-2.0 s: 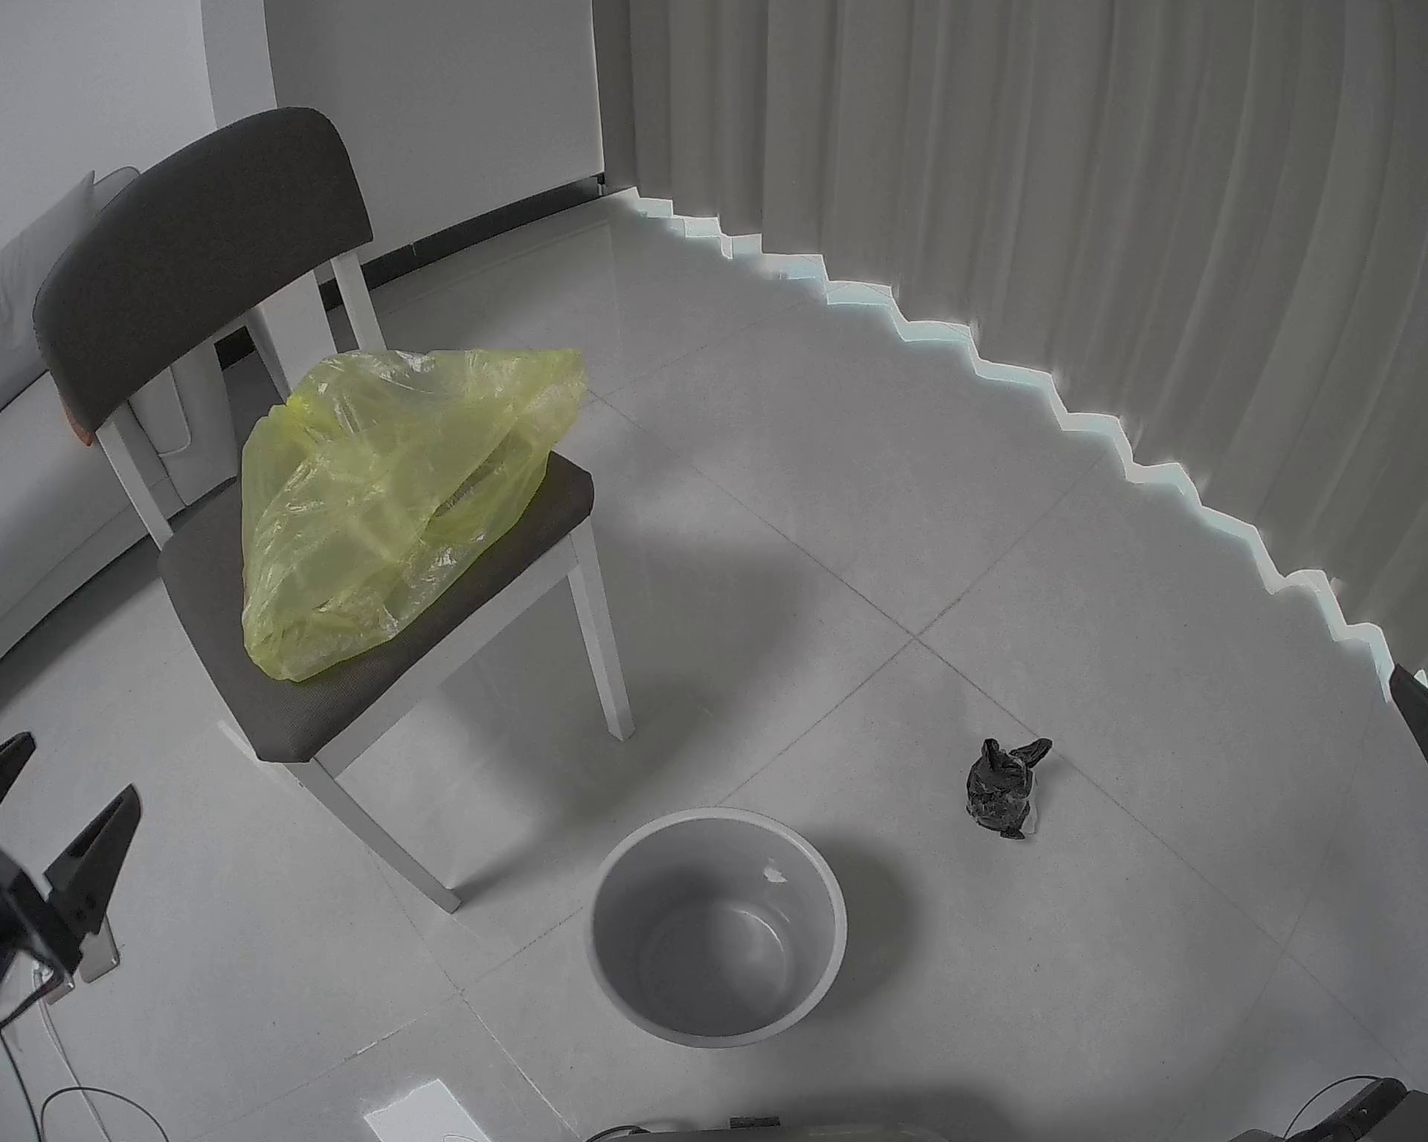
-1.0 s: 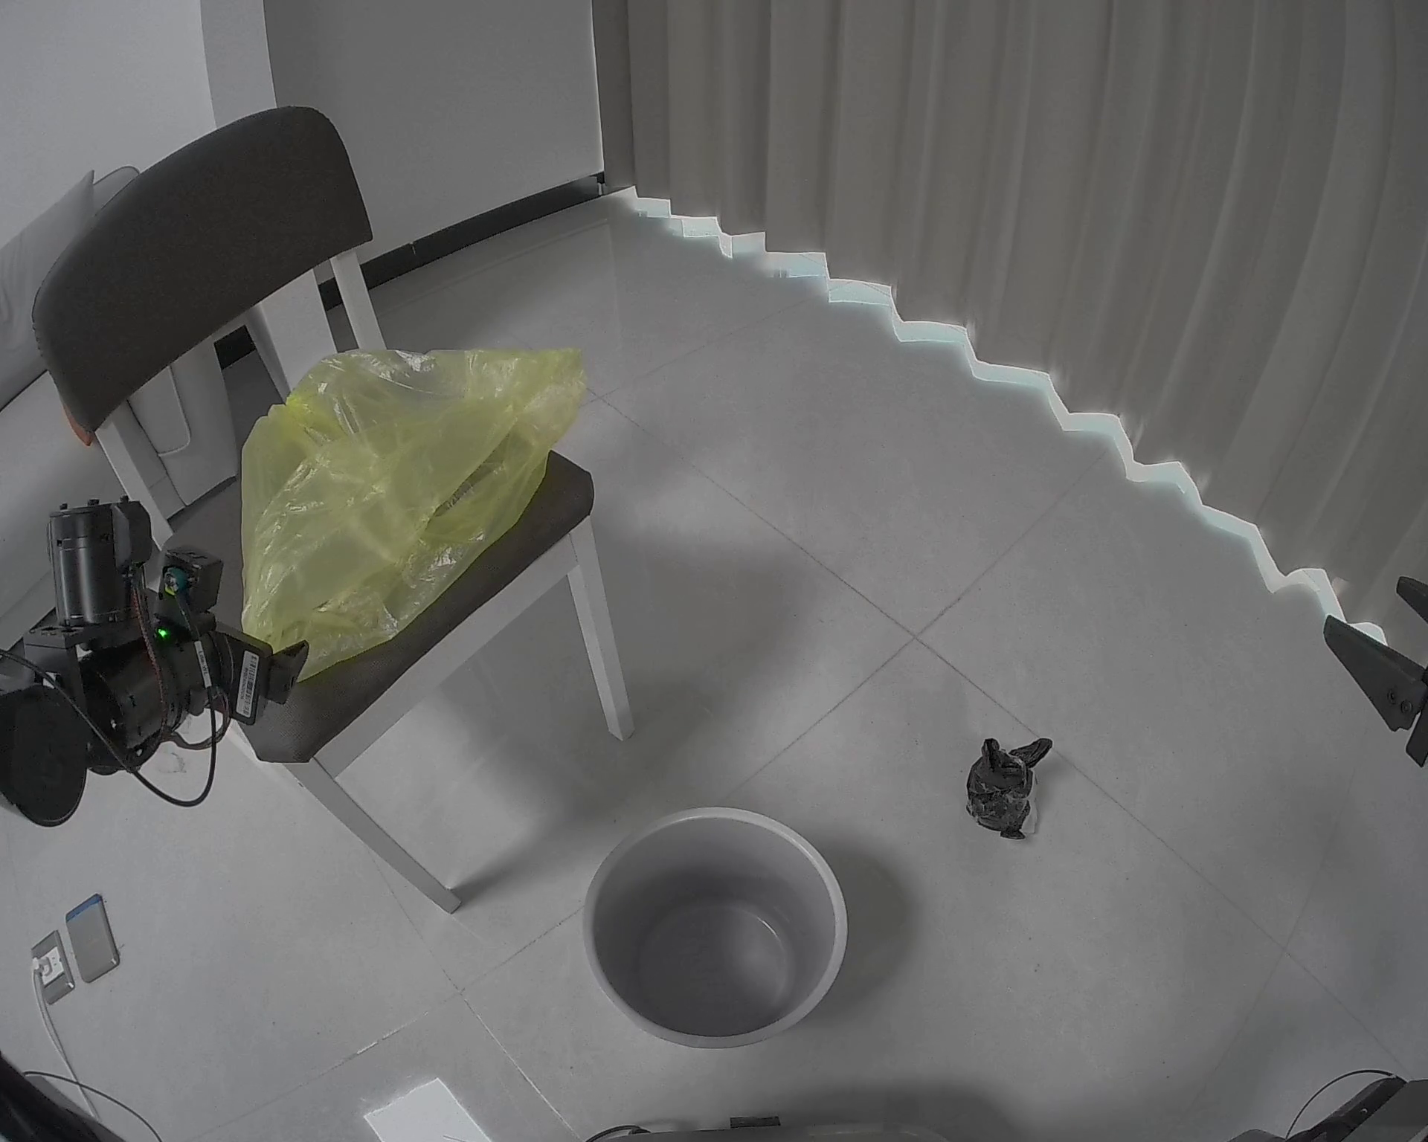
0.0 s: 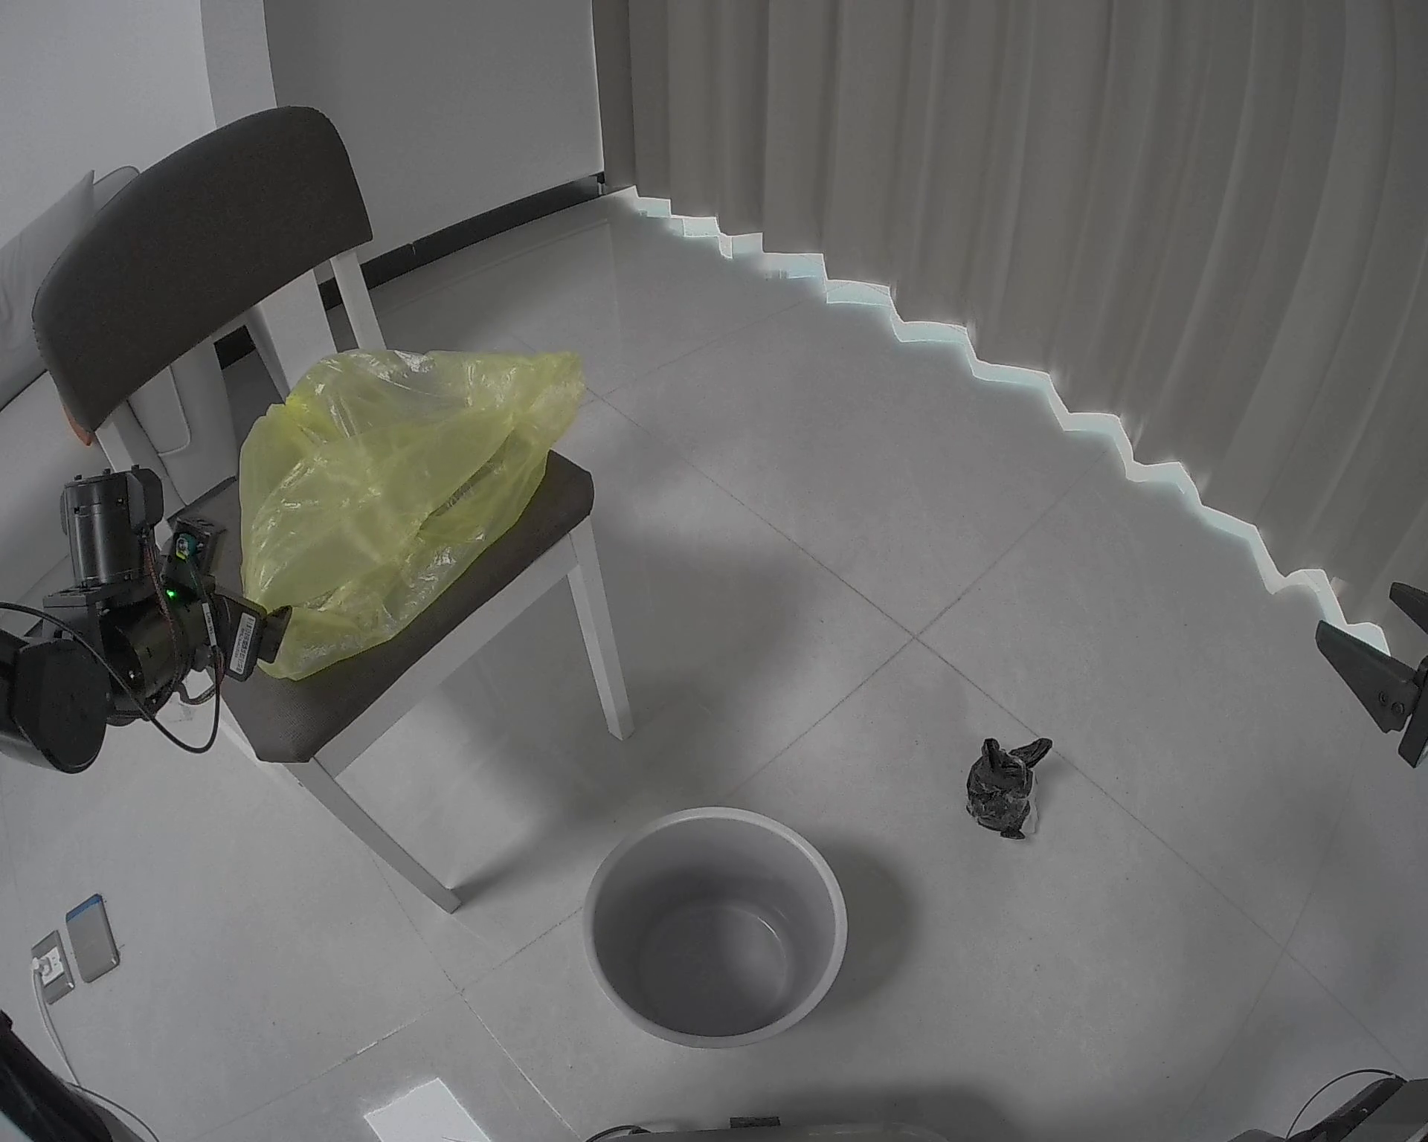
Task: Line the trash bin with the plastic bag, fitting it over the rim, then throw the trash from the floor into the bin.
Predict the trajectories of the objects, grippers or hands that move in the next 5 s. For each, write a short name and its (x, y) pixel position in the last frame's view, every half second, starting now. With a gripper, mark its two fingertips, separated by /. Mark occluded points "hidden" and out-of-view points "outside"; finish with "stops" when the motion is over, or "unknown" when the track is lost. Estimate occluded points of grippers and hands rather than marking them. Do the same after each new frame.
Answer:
yellow plastic bag: (393, 497) (386, 497) (413, 480) (464, 453) (691, 531) (786, 534) (767, 534) (763, 569) (764, 595) (753, 562) (759, 537)
robot's left gripper: (190, 570)/(286, 620) (234, 598)/(239, 600) (281, 490)/(286, 493) (458, 325)/(464, 331) (597, 294)/(604, 303) (629, 331)/(638, 341) (672, 319)/(681, 330) (685, 323)/(694, 334) (660, 309)/(668, 319) (645, 278)/(653, 288) (655, 249)/(664, 259)
robot's right gripper: (1325, 627)/(1394, 594) (1322, 630)/(1392, 596) (1319, 632)/(1388, 597) (1295, 658)/(1364, 612) (1280, 665)/(1349, 621) (1289, 590)/(1345, 584) (1181, 536)/(1244, 544) (1032, 503)/(1103, 514) (1054, 595)/(1123, 599) (1067, 695)/(1132, 672) (1012, 684)/(1084, 670)

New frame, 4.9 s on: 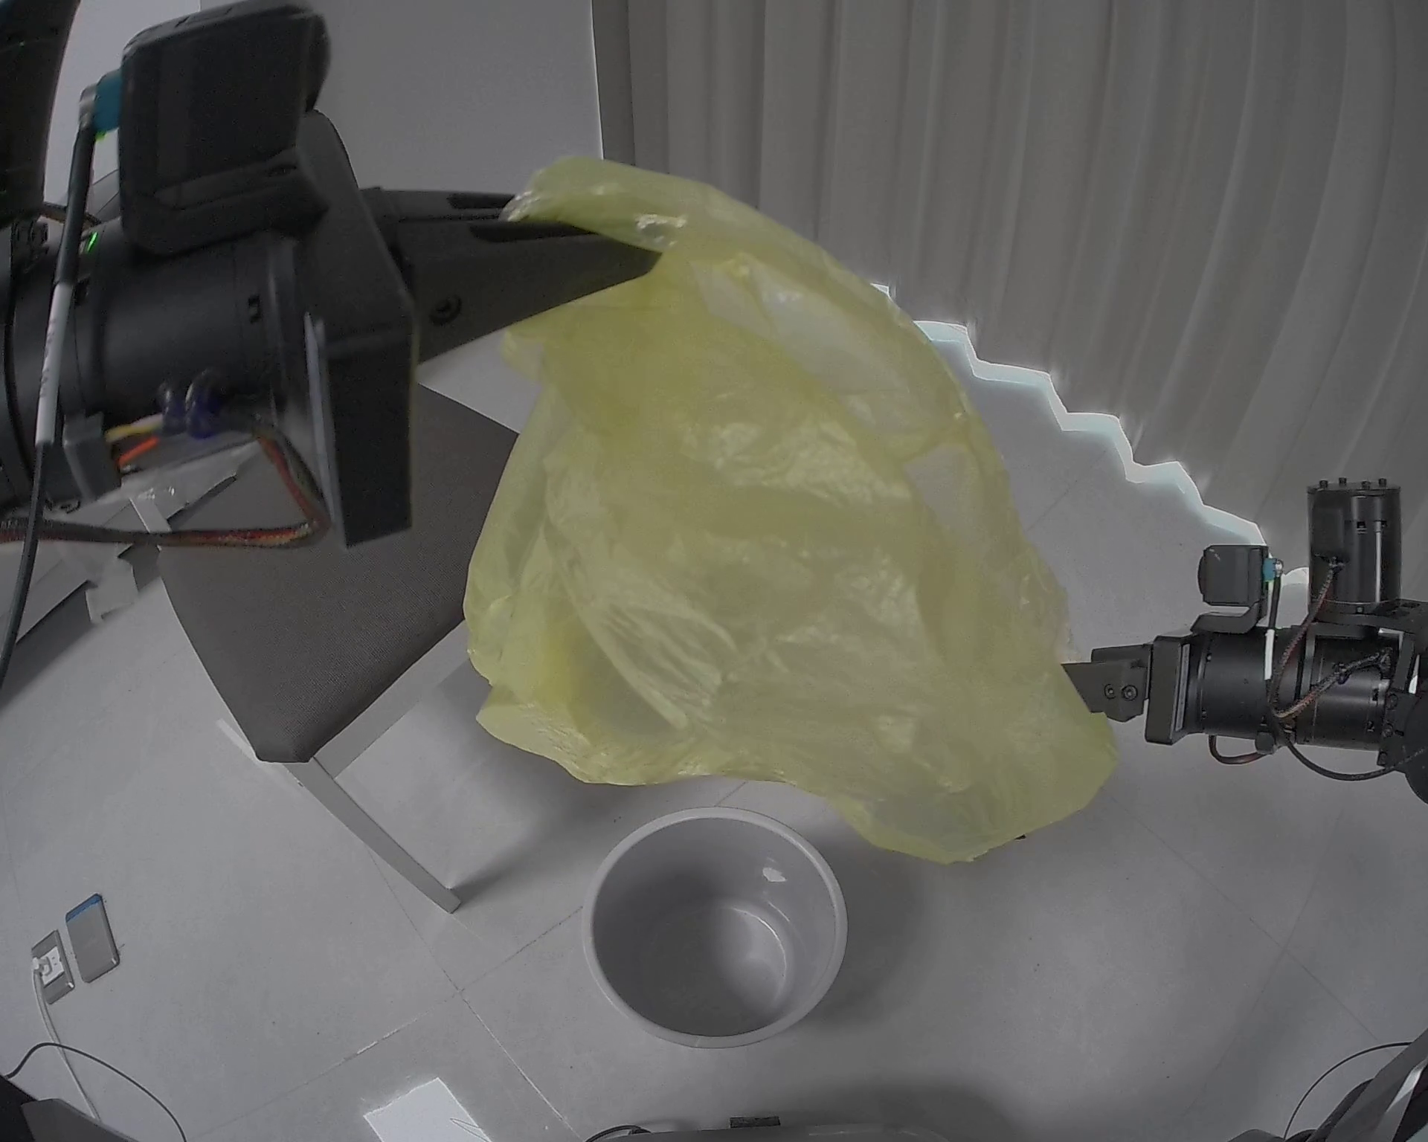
yellow plastic bag: (759, 535) (762, 544) (759, 591) (752, 658) (743, 740) (733, 821) (726, 879) (718, 903) (698, 928) (706, 930) (711, 921)
robot's left gripper: (656, 252)/(665, 262) (658, 246)/(667, 255) (625, 267)/(634, 273) (527, 509)/(536, 513) (499, 664)/(506, 666) (574, 779)/(580, 781) (533, 840)/(538, 842) (546, 916)/(551, 918) (506, 936)/(511, 938) (526, 921)/(531, 922) (536, 910)/(541, 911)
robot's right gripper: (1024, 675)/(1095, 661) (1031, 686)/(1038, 684) (1033, 697)/(1037, 696) (1012, 695)/(1017, 694) (970, 752)/(975, 751) (922, 800)/(926, 799) (860, 849)/(865, 847) (876, 863)/(880, 861) (843, 880)/(847, 878) (878, 882)/(883, 881) (883, 893)/(887, 892)

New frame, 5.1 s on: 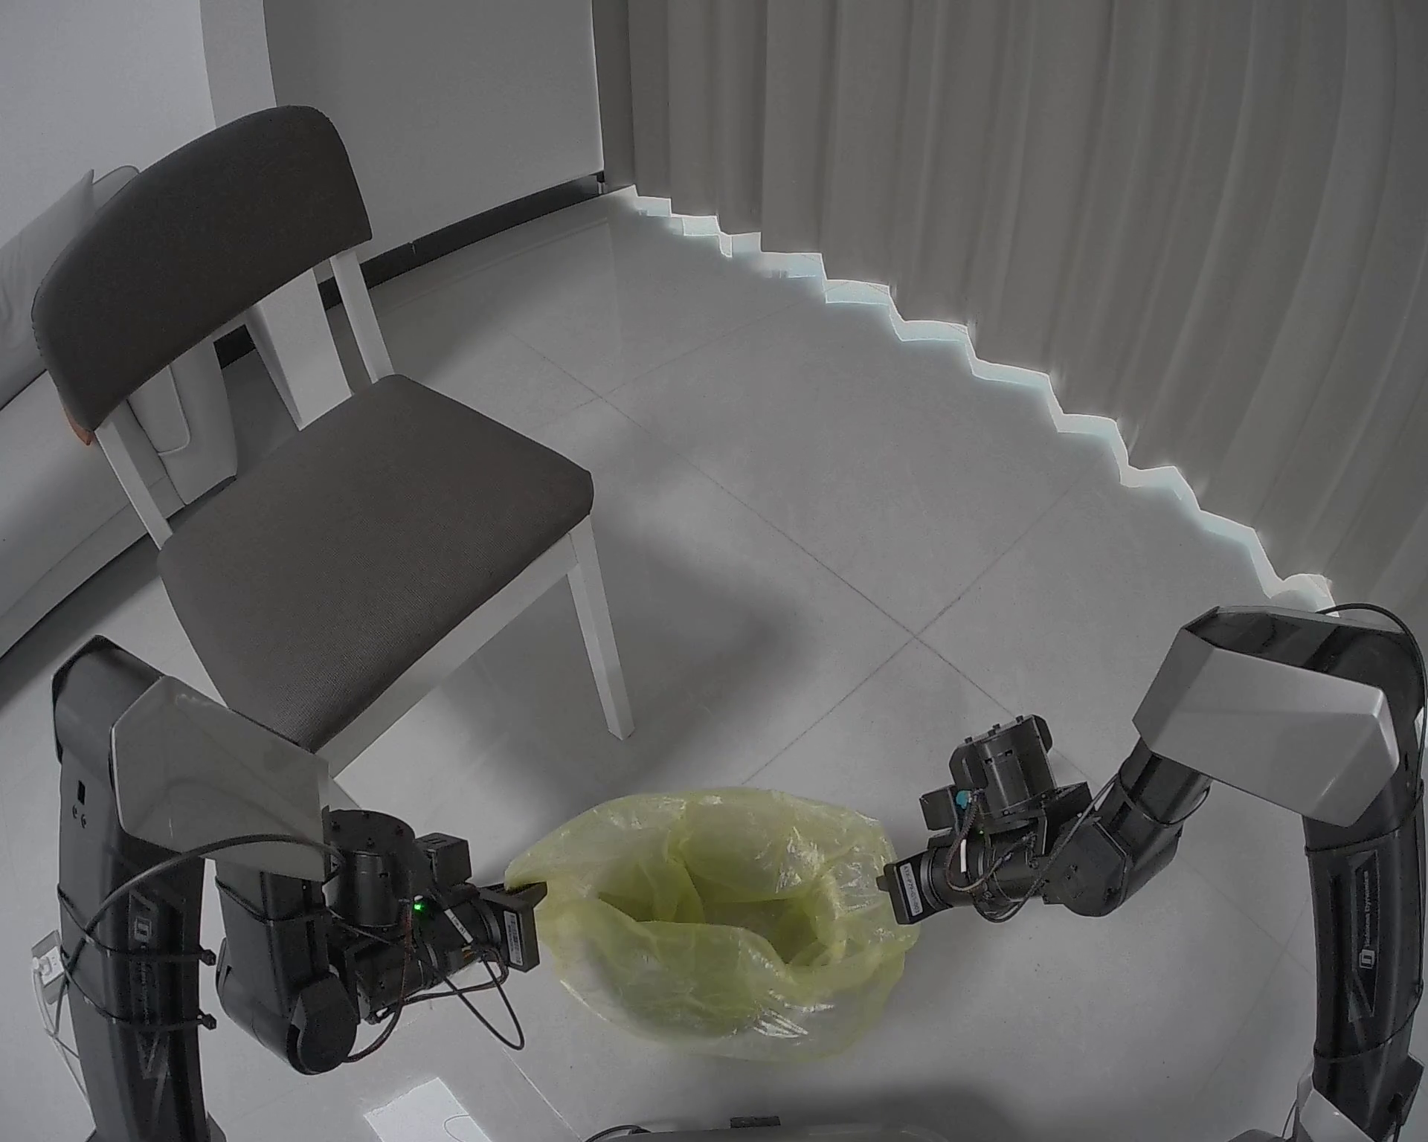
robot's left gripper: (540, 894)/(545, 895) (535, 896)/(540, 897) (540, 912)/(545, 914) (503, 908)/(583, 933) (474, 906)/(571, 935) (474, 903)/(571, 932) (478, 894)/(575, 923) (491, 865)/(588, 894) stops
robot's right gripper: (882, 884)/(886, 882) (881, 880)/(885, 879) (876, 908)/(899, 898) (839, 830)/(922, 797) (755, 825)/(837, 782) (739, 838)/(814, 792) (785, 815)/(789, 813) (790, 737)/(794, 735) (780, 722)/(784, 720) (783, 761)/(830, 740) (817, 821)/(898, 787)

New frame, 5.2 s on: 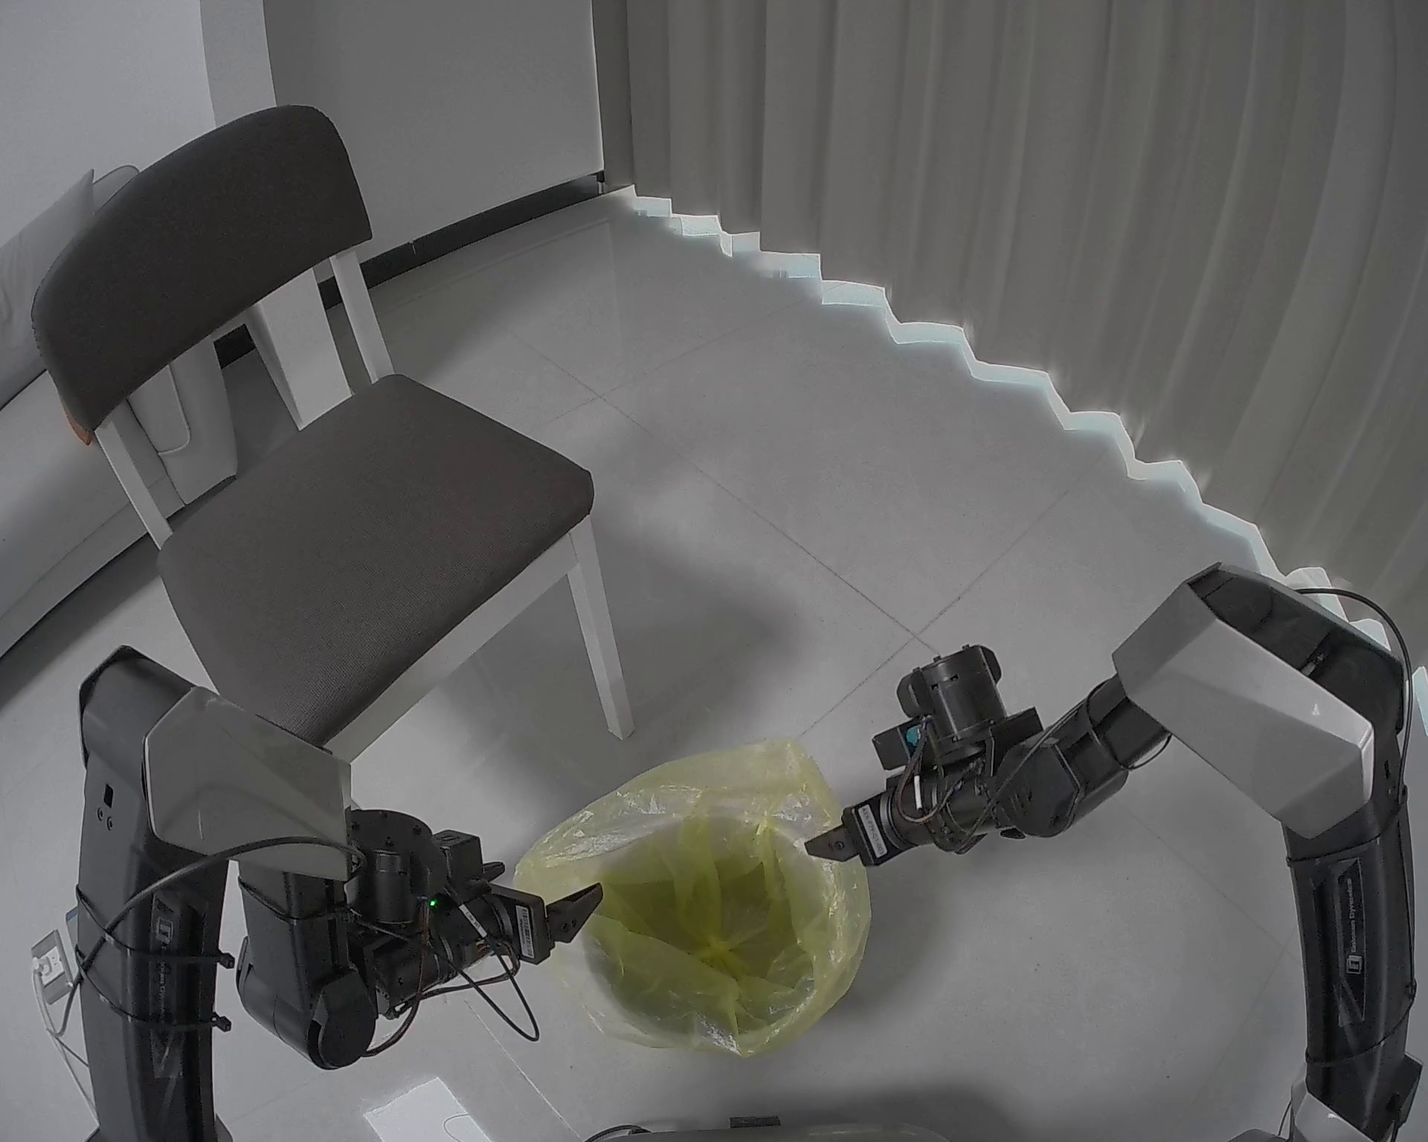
robot's left gripper: (505, 874)/(598, 898) (506, 876)/(600, 901) (506, 887)/(599, 912) (489, 876)/(580, 895) (464, 871)/(554, 887) (458, 868)/(544, 890) (457, 843)/(545, 870) (444, 834)/(538, 865) (433, 847)/(527, 878) stops
robot's right gripper: (813, 844)/(893, 806) (875, 881)/(878, 879) (906, 880)/(909, 878) (865, 890)/(892, 871) (896, 874)/(972, 829) (951, 826)/(1027, 788) (993, 766)/(1066, 740) (987, 716)/(1056, 697) (982, 722)/(1048, 705) (979, 763)/(1044, 746) (998, 792)/(1019, 786)

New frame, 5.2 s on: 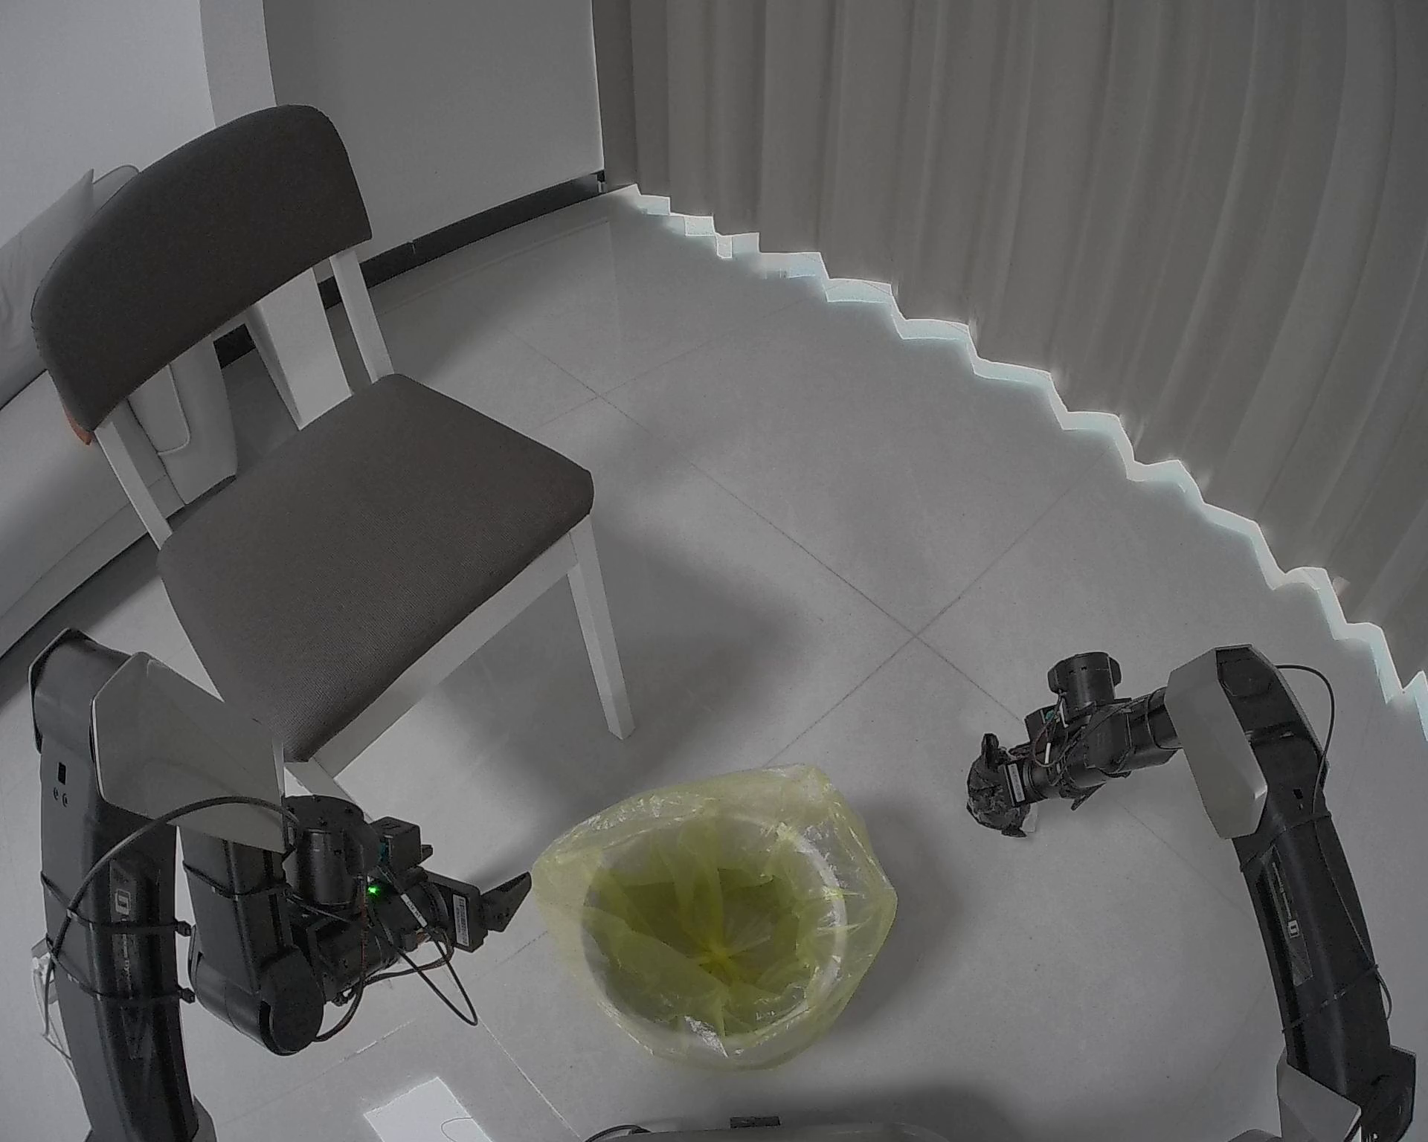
crumpled black trash bundle: (1002, 785) (1011, 727) (964, 678) (837, 767) (760, 849) (737, 905) (731, 927) (730, 923) (728, 920) (727, 938) (727, 961)
robot's left gripper: (434, 857)/(528, 888) (438, 859)/(532, 890) (436, 852)/(532, 883) (418, 835)/(519, 865) (412, 823)/(514, 852) (404, 825)/(506, 852) (406, 833)/(509, 863) (407, 834)/(509, 863) (414, 837)/(517, 867) (419, 834)/(522, 863) (451, 841)/(552, 871)
robot's right gripper: (1009, 790)/(1013, 789) (1024, 732)/(1028, 731) (984, 688)/(988, 686) (845, 770)/(850, 765) (762, 882)/(766, 877) (736, 917)/(740, 912) (740, 939)/(744, 934) (724, 932)/(727, 927) (722, 947)/(725, 943) (711, 950)/(771, 876) (800, 859)/(874, 793)

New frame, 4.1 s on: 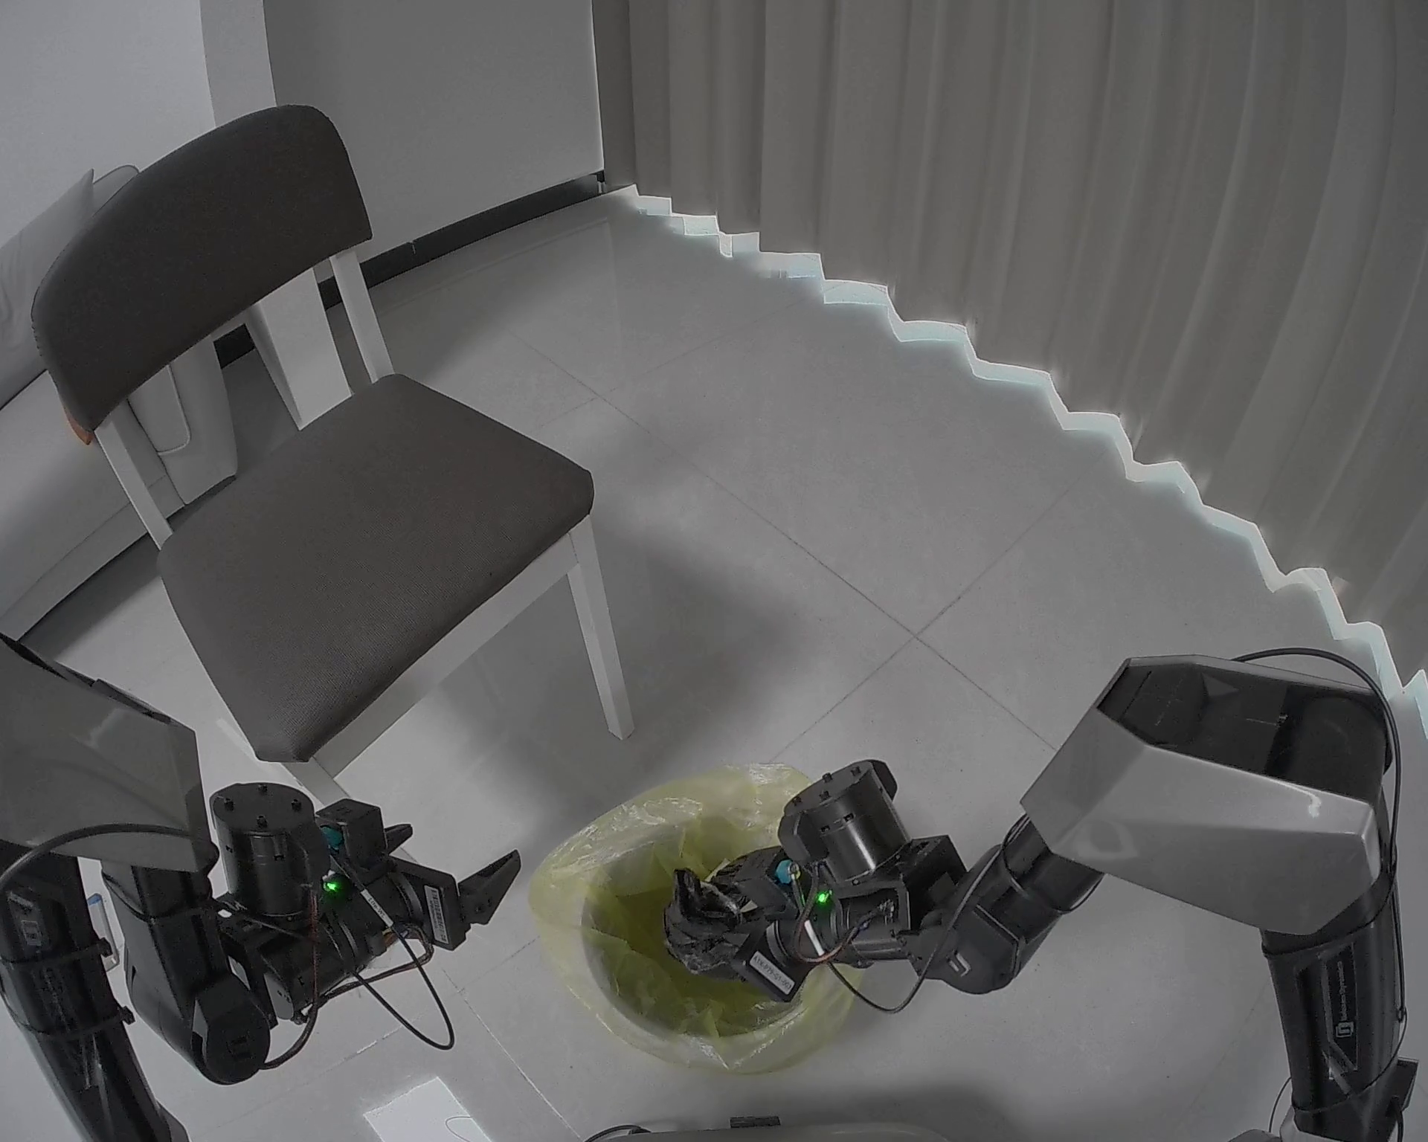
yellow plastic bag: (710, 917) (711, 918) (712, 919) (712, 919) (712, 919) (712, 919) (712, 919) (712, 919) (710, 908) (705, 881) (703, 870)
crumpled black trash bundle: (727, 919) (727, 942) (727, 966) (727, 966) (727, 966) (727, 966) (727, 966) (727, 966) (723, 955) (712, 928) (707, 917)
robot's left gripper: (414, 837)/(517, 867) (426, 834)/(529, 864) (456, 839)/(556, 867) (476, 809)/(569, 836) (492, 821)/(580, 848) (497, 807)/(581, 838) (512, 786)/(596, 818) (490, 786)/(577, 819) (489, 778)/(579, 819) (486, 761)/(576, 795) (490, 762)/(576, 792)
robot's right gripper: (728, 932)/(732, 928) (709, 943)/(776, 863) (817, 850)/(892, 788) (832, 816)/(906, 764) (829, 840)/(898, 787) (842, 833)/(911, 780) (837, 795)/(910, 738) (802, 827)/(873, 769) (817, 829)/(887, 773) (822, 821)/(893, 764) (838, 824)/(906, 767)

